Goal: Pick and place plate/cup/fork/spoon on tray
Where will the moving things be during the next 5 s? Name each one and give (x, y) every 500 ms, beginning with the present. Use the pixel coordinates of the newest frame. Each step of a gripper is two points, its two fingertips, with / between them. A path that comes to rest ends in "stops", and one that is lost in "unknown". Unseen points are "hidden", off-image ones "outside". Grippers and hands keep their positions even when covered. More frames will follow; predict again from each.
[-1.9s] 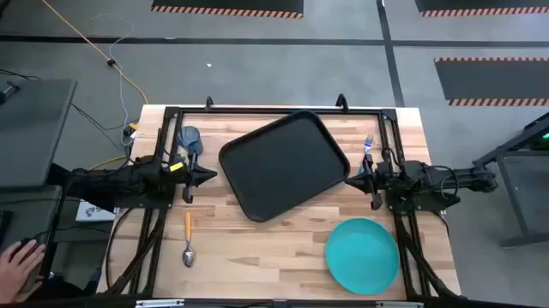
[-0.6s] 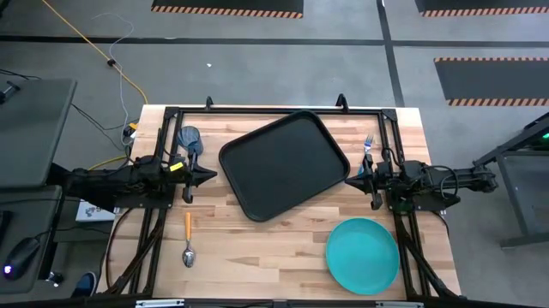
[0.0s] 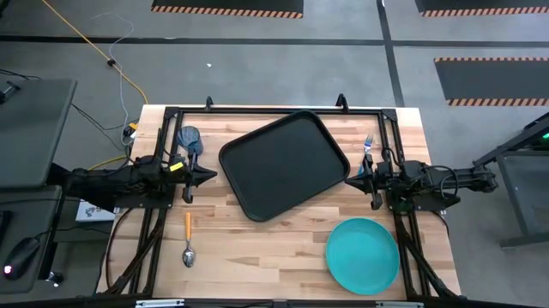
robot's right gripper: (345, 181)/(345, 181) (345, 181)/(345, 181) (345, 181)/(345, 181) (345, 181)/(345, 181) (345, 181)/(345, 181) (345, 181)/(345, 181) (356, 164)/(355, 162) (352, 204)/(354, 195) (360, 223)/(363, 213) (363, 224)/(366, 213) (365, 226)/(365, 225)

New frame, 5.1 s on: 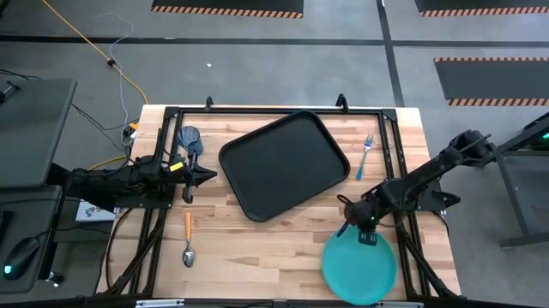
teal plate: (359, 264) (305, 219) (285, 166) (279, 166) stops
blue-handled fork: (365, 157) (365, 157) (365, 157) (365, 157) (365, 157) (365, 157) (365, 157) (365, 157) (358, 145) (325, 145) (319, 145)
robot's right gripper: (360, 230)/(360, 230) (320, 188)/(320, 187) (307, 146)/(307, 146) (300, 147)/(300, 147) (304, 145)/(309, 140) (352, 156)/(362, 153) (360, 152)/(370, 152) (362, 152)/(366, 152) (354, 136)/(354, 136) (321, 137)/(321, 137) (315, 140)/(315, 140)

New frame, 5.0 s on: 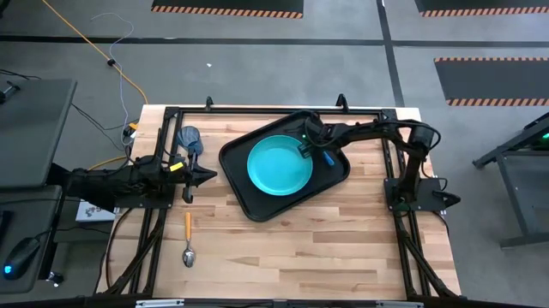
robot's left gripper: (217, 174)/(217, 174) (217, 174)/(217, 174) (217, 174)/(217, 174) (216, 172)/(216, 172) (206, 161)/(206, 161) (224, 197)/(220, 206) (194, 230)/(187, 239) (194, 231)/(186, 236) (194, 231)/(189, 235) (212, 222)/(211, 223) (242, 202)/(242, 203)
robot's right gripper: (315, 140)/(315, 140) (314, 139)/(318, 136) (316, 138)/(324, 131) (306, 169)/(309, 161) (303, 167)/(305, 158) (303, 167)/(305, 158) (303, 168)/(306, 159) (303, 169)/(306, 159) (303, 169)/(306, 159) (303, 169)/(306, 159) (300, 178)/(299, 167)

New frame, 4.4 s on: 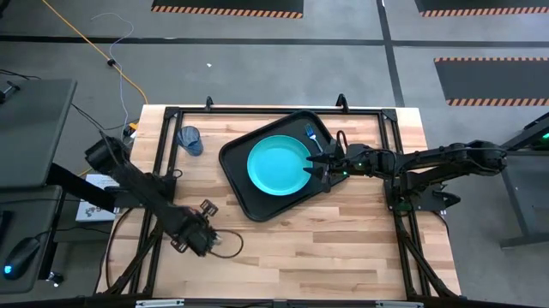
orange-handled spoon: hidden hidden hidden (258, 203) (258, 203) (260, 203) (264, 204) (300, 174) (325, 148) (323, 156) (317, 152)
robot's left gripper: (204, 225)/(203, 226) (239, 204)/(238, 206) (256, 202)/(255, 204) (258, 208)/(257, 209) (259, 206)/(258, 207) (260, 204)/(259, 205) (262, 201)/(260, 204) (253, 167)/(248, 174) (246, 169)/(240, 177) (245, 177)/(238, 186) (245, 178)/(238, 186)
robot's right gripper: (303, 169)/(306, 159) (301, 174)/(301, 164) (276, 184)/(274, 172) (267, 190)/(264, 178) (274, 190)/(270, 177) (271, 193)/(267, 182) (269, 187)/(269, 187) (305, 162)/(305, 162) (325, 127)/(325, 127) (317, 133)/(317, 133) (310, 131)/(310, 130)

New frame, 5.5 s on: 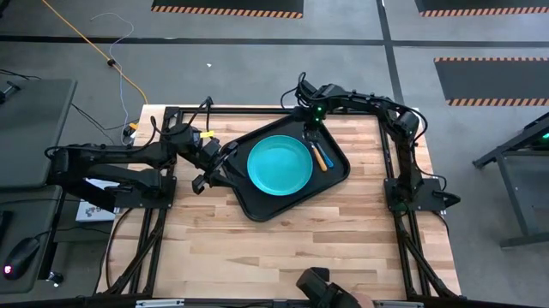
translucent blue cup: hidden hidden hidden (190, 140) (190, 140) (190, 140) (196, 141) (222, 145) (232, 154) (236, 159) (234, 158)
robot's left gripper: (245, 178)/(238, 186) (245, 178)/(238, 186) (246, 180)/(240, 188) (223, 128)/(229, 135) (197, 137)/(203, 142) (191, 139)/(198, 144) (196, 144)/(198, 146) (225, 146)/(226, 146) (241, 163)/(241, 163) (235, 162)/(235, 163) (240, 161)/(241, 164)
robot's right gripper: (305, 132)/(305, 130) (300, 128)/(301, 124) (310, 116)/(313, 108) (322, 129)/(326, 121) stops

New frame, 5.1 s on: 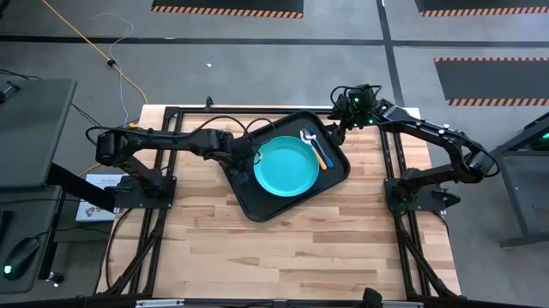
robot's left gripper: (239, 160)/(240, 165) (245, 147)/(249, 158) (253, 142)/(255, 154) (240, 161)/(239, 174) (226, 157)/(225, 171) (214, 157)/(213, 171) (207, 155)/(206, 169) (207, 155)/(206, 169) (208, 155)/(206, 169) (208, 155)/(207, 168) (213, 165)/(213, 169)
robot's right gripper: (323, 127)/(327, 119) (323, 127)/(327, 119) (323, 127)/(327, 119) (323, 127)/(327, 119) (328, 135)/(331, 126) (322, 138)/(324, 131) (336, 143)/(338, 134) (352, 142)/(355, 134) (350, 150)/(350, 141) (344, 160)/(342, 150) (342, 159)/(342, 149)

